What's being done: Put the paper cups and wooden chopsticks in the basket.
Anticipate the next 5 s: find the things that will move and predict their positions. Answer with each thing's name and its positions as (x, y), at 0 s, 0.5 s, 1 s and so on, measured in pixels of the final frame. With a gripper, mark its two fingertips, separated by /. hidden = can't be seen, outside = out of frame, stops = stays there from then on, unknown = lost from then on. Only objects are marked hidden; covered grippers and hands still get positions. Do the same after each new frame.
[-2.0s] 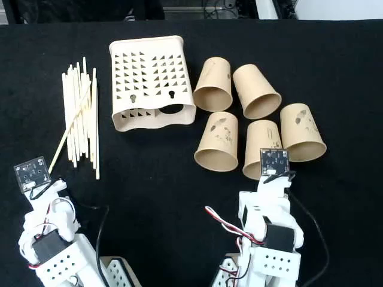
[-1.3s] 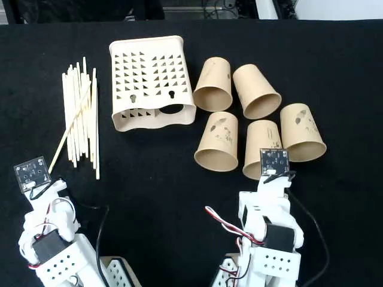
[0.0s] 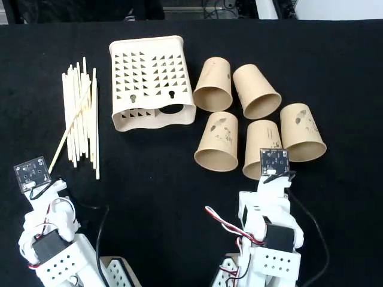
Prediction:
beige plastic basket: (152, 84) (152, 84) (152, 84) (152, 84) (152, 84) (152, 84) (152, 84) (152, 86) (151, 98) (150, 109) (150, 119)
left gripper: (62, 187)/(66, 185) (62, 187)/(66, 185) (62, 187)/(66, 185) (66, 173)/(79, 171) (73, 149)/(101, 146) (80, 128)/(117, 125) (100, 126)/(133, 124) (107, 120)/(132, 119) (103, 119)/(124, 117) (99, 117)/(116, 115) (95, 116)/(112, 114)

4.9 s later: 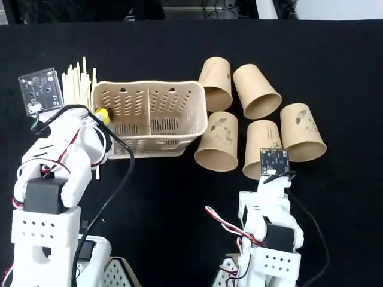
beige plastic basket: (150, 118) (151, 124) (152, 129) stops
brown paper cup: (218, 142) (218, 142) (218, 142) (218, 142) (218, 142) (218, 142) (218, 142) (218, 142) (217, 142) (217, 142) (214, 155)
left gripper: (96, 115)/(109, 113) (90, 119)/(121, 116) (85, 124)/(132, 119) (37, 130)/(74, 123) (40, 133)/(71, 124) (46, 140)/(72, 131) (53, 155)/(79, 148) (57, 166)/(85, 159) (58, 167)/(85, 160) stops
right gripper: (263, 183)/(267, 183) (263, 183)/(267, 183) (263, 183)/(267, 183) (263, 183)/(267, 183) (263, 183)/(267, 183) (267, 178)/(273, 175) (246, 170)/(259, 154) (228, 162)/(243, 138) (227, 157)/(238, 139) (226, 152)/(234, 139) (226, 157)/(232, 151)

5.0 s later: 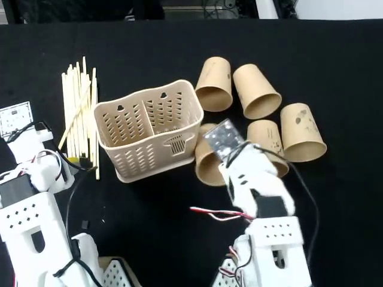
brown paper cup: (214, 155) (230, 173) (232, 117) (177, 93) (175, 105) (174, 111) stops
brown paper cup: (214, 85) (214, 85) (214, 85) (214, 85) (214, 85) (214, 85) (214, 85) (213, 84) (208, 90) (203, 97) (225, 90)
left gripper: (59, 168)/(86, 161) (59, 167)/(86, 160) (63, 167)/(89, 160) (64, 162)/(90, 151) (67, 163)/(92, 153) (68, 163)/(93, 153) (68, 163)/(93, 154) (67, 163)/(92, 154) (66, 163)/(91, 153) stops
right gripper: (226, 157)/(232, 151) (246, 170)/(253, 164) (253, 104)/(266, 97) (200, 86)/(211, 79) (206, 90)/(229, 71) (230, 94)/(256, 71) (226, 98)/(247, 78) (217, 96)/(235, 82) (215, 95)/(228, 86) (215, 95)/(222, 88) (237, 82)/(244, 77)

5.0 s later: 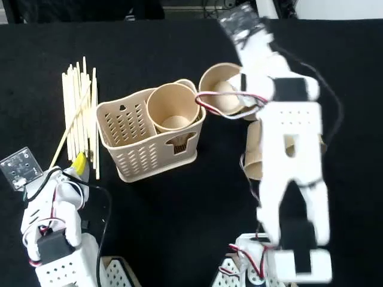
brown paper cup: (225, 90) (200, 88) (167, 94) (173, 107) stops
brown paper cup: (255, 93) hidden hidden hidden (256, 93) (256, 93) (244, 100) (243, 96) (226, 82) (184, 83) (172, 100)
right gripper: (237, 82)/(244, 77) (222, 75)/(237, 69) (187, 89)/(196, 83) (186, 96)/(211, 73) (249, 110)/(271, 90) (260, 108)/(281, 91) (255, 104)/(266, 94) (257, 93)/(264, 86) (244, 75)/(254, 69) (207, 73)/(219, 68) (192, 88)/(209, 79)

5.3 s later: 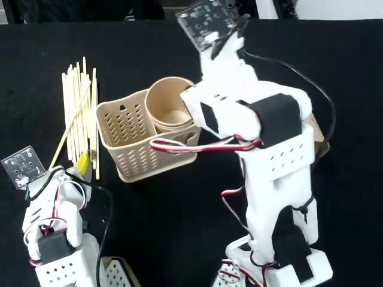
brown paper cup: hidden hidden (269, 155) (264, 161) (255, 169) (250, 142) (209, 81) (180, 89) (174, 90) (174, 87) (174, 84)
right gripper: (190, 93)/(214, 78) (222, 129)/(241, 113) (255, 166)/(268, 148) (268, 175)/(277, 161) (267, 167)/(273, 159) (266, 133)/(275, 127) (232, 70)/(245, 66) (201, 78)/(213, 74) (194, 80)/(206, 75) (193, 78)/(205, 73) (191, 75)/(203, 71)

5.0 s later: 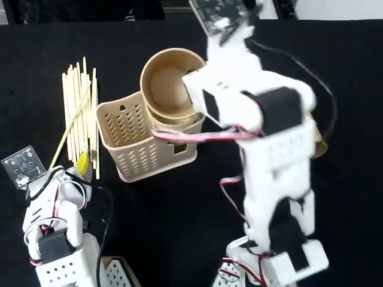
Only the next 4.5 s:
brown paper cup: (174, 84) (181, 96) (180, 86) (179, 79) (183, 90) (181, 100) (175, 102) stops
right gripper: (191, 75)/(203, 71) (185, 80)/(195, 73) (187, 73)/(197, 66) (189, 69)/(199, 63) (191, 76)/(201, 69) (194, 85)/(206, 77) (199, 90)/(214, 79) (204, 99)/(225, 82) (235, 123)/(256, 102) (279, 152)/(295, 132)

